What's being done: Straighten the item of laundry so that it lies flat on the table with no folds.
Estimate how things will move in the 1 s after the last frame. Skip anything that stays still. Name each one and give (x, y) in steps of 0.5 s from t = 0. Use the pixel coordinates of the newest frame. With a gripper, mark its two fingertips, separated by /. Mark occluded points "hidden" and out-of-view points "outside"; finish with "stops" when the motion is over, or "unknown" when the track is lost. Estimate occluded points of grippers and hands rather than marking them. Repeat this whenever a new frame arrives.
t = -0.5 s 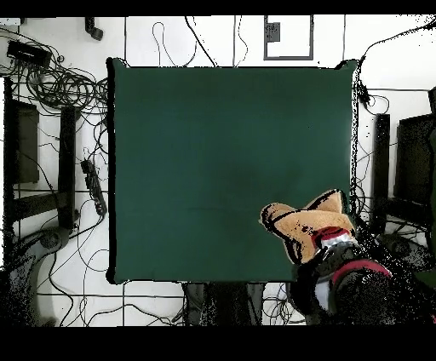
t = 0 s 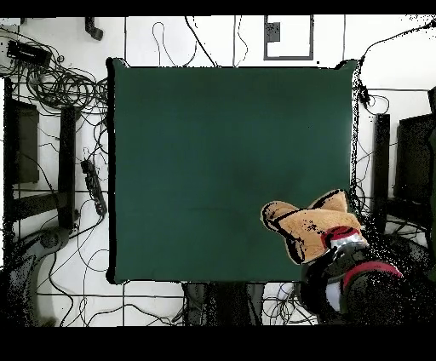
tan towel: (313, 226) (323, 227) (328, 228)
gripper: (335, 236)/(335, 236) (345, 236)/(345, 236) (352, 239)/(352, 239)

